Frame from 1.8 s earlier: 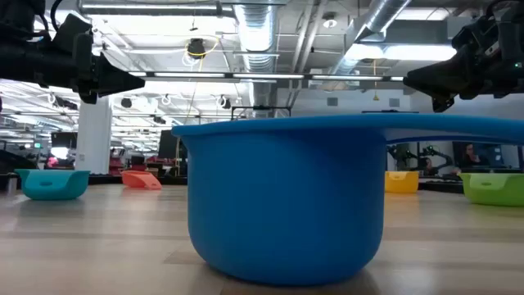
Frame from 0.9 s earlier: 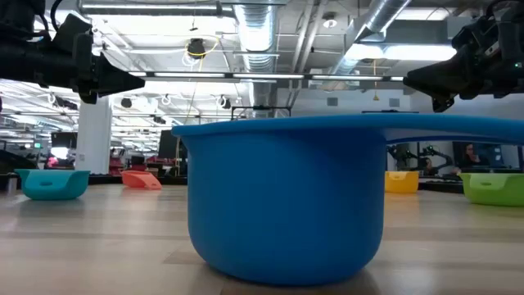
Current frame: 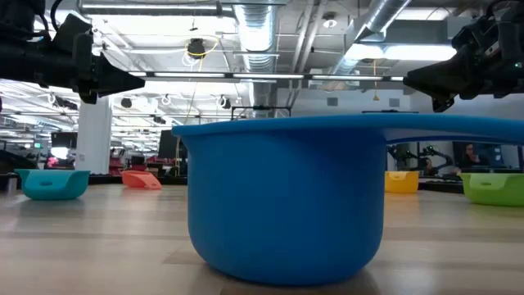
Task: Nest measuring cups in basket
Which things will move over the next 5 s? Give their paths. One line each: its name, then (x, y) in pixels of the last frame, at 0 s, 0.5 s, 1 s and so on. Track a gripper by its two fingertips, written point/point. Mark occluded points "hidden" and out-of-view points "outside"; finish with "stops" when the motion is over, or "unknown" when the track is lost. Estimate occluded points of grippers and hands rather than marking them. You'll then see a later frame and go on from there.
blue measuring cup: (298, 193) (298, 193) (298, 193) (298, 193) (298, 193) (298, 193) (298, 193) (298, 193) (298, 193) (302, 193) (312, 190)
robot's left gripper: (143, 85)/(143, 85) (143, 85)/(143, 85) (142, 38)/(142, 38) (153, 68)/(153, 68) (165, 77)/(165, 72) (192, 82)/(193, 76) (187, 108)/(191, 105) (186, 124)/(189, 122) (202, 108)/(205, 106) (207, 91)/(210, 86) (203, 96)/(205, 90)
robot's right gripper: (408, 79)/(404, 85) (408, 79)/(404, 85) (408, 69)/(403, 75) (407, 52)/(403, 60) (364, 83)/(366, 90) (326, 91)/(328, 98) (315, 120)/(321, 126) (328, 142)/(340, 148) (356, 143)/(367, 145) (327, 95)/(336, 112) (311, 104)/(311, 126)

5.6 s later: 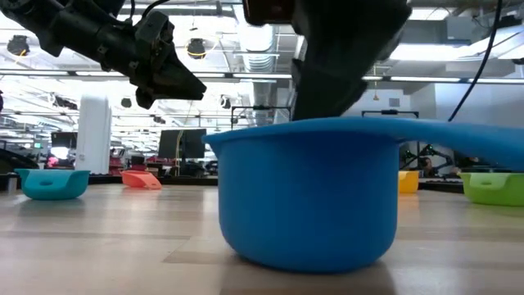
blue measuring cup: (324, 188) (410, 154) (462, 171) (467, 176) (467, 176) (467, 176) (445, 173) (357, 121) (299, 113) (293, 149) (297, 168)
robot's left gripper: (203, 96)/(205, 91) (201, 99)/(204, 94) (199, 103)/(202, 99) (195, 111)/(197, 106) (193, 114)/(195, 109) (193, 115)/(196, 111) (193, 115)/(196, 111) (190, 119)/(193, 115) (188, 122)/(191, 118) (183, 128)/(186, 125) (183, 129)/(185, 126)
robot's right gripper: (300, 136)/(299, 153) (330, 204)/(328, 207) (342, 112)/(337, 122) outside/(320, 70) (402, 73)/(334, 140) (421, 106)/(362, 151) (409, 161)/(375, 179) (340, 129)/(340, 132) (316, 104)/(321, 105) (316, 133)/(324, 135) (337, 132)/(354, 134)

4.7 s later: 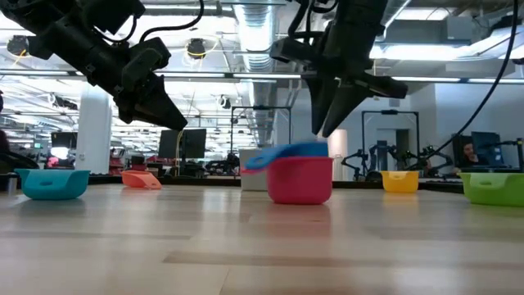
blue measuring cup: (293, 161) (299, 172) (299, 172) (299, 172) (299, 172) (299, 172) (299, 172) (299, 172) (299, 172) (302, 172) (304, 172)
yellow measuring cup: (400, 181) (400, 181) (401, 181) (403, 181) (404, 181) (395, 167) (384, 152) (356, 130) (316, 103) (309, 150) (309, 166)
robot's left gripper: (183, 128)/(186, 125) (182, 130)/(184, 127) (182, 129)/(185, 126) (182, 130)/(185, 128) (182, 132)/(185, 131) (187, 133)/(190, 131) (200, 136)/(202, 132) (203, 130)/(205, 127) (203, 130)/(205, 128) (198, 135)/(200, 133) (198, 136)/(200, 134)
robot's right gripper: (316, 133)/(327, 136) (362, 125)/(378, 123) (389, 155)/(398, 153) (383, 168)/(391, 166) (386, 177)/(390, 176) (380, 164)/(380, 164) (368, 140)/(368, 140) (337, 112)/(337, 112) (289, 97)/(293, 100) (280, 122)/(291, 127) (298, 91)/(307, 99)

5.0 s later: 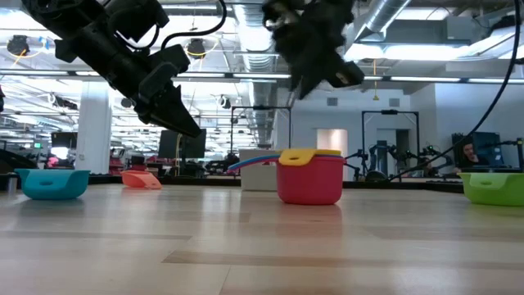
pink measuring cup: (306, 179) (306, 179) (306, 179) (309, 180) (312, 180) (311, 180) (304, 180) (294, 180) stops
yellow measuring cup: (309, 166) (309, 166) (309, 166) (313, 166) (318, 166) (313, 166) (304, 167) (297, 168) stops
robot's left gripper: (198, 136)/(200, 134) (201, 136)/(203, 135) (238, 157)/(240, 156) (259, 170)/(259, 168) (255, 173)/(256, 171) (259, 168)/(260, 165) (242, 163)/(242, 161) (147, 98)/(149, 95) (152, 106)/(156, 106) (211, 105)/(214, 104) (222, 116)/(224, 116)
robot's right gripper: (298, 91)/(307, 99) (341, 112)/(338, 115) (349, 139)/(347, 140) (304, 141)/(303, 142) (383, 152)/(382, 152) (322, 164)/(322, 165) (316, 150)/(316, 151) (309, 148)/(308, 150) (336, 95)/(334, 99) (456, 153)/(459, 152) (508, 171)/(518, 164)

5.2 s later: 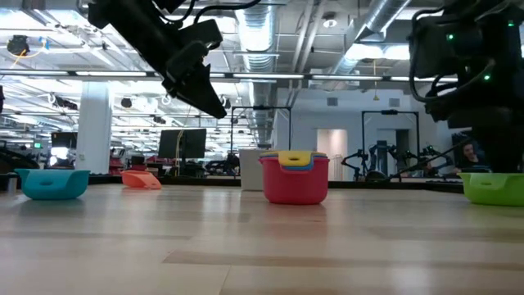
green measuring cup: (496, 188) (463, 164) (409, 127) (315, 95) (293, 139) (292, 160) stops
teal measuring cup: (54, 184) (54, 184) (54, 184) (54, 184) (54, 184) (54, 184) (54, 184) (54, 184) (54, 184) (61, 184) (72, 185)
robot's left gripper: (223, 116)/(225, 116) (222, 117)/(224, 117) (223, 118)/(225, 118) (223, 118)/(224, 118) (223, 118)/(225, 118) (221, 120)/(222, 120) (198, 134)/(199, 136) (124, 129)/(125, 131) (67, 135)/(68, 135) (33, 168)/(34, 170) (68, 158)/(69, 159)
robot's right gripper: (505, 176)/(517, 168) (516, 187)/(519, 185) (399, 116)/(399, 116) (317, 108)/(318, 109) (302, 136)/(305, 140) (306, 131)/(315, 138) (352, 137)/(360, 138) (385, 154)/(392, 160) (399, 174)/(407, 179) (396, 174)/(403, 178) (390, 172)/(398, 177)

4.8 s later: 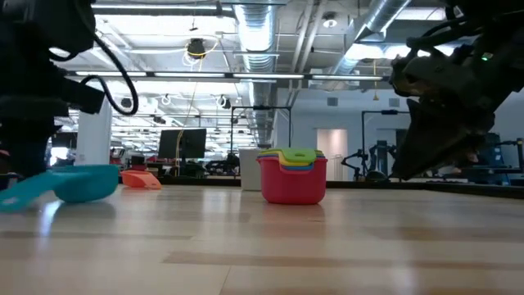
teal measuring cup: (69, 185) (77, 185) (85, 185) (102, 185) (237, 105) (297, 104) (292, 138) (291, 155) stops
robot's left gripper: (32, 179)/(33, 181) (132, 145)/(131, 144) (124, 177)/(117, 177) (125, 176)/(125, 176) (239, 81)/(239, 81) (280, 109)/(280, 109) (271, 138)/(273, 136) (266, 132)/(272, 127) (191, 116)/(195, 117) (134, 142)/(136, 143) (124, 161)/(130, 162)

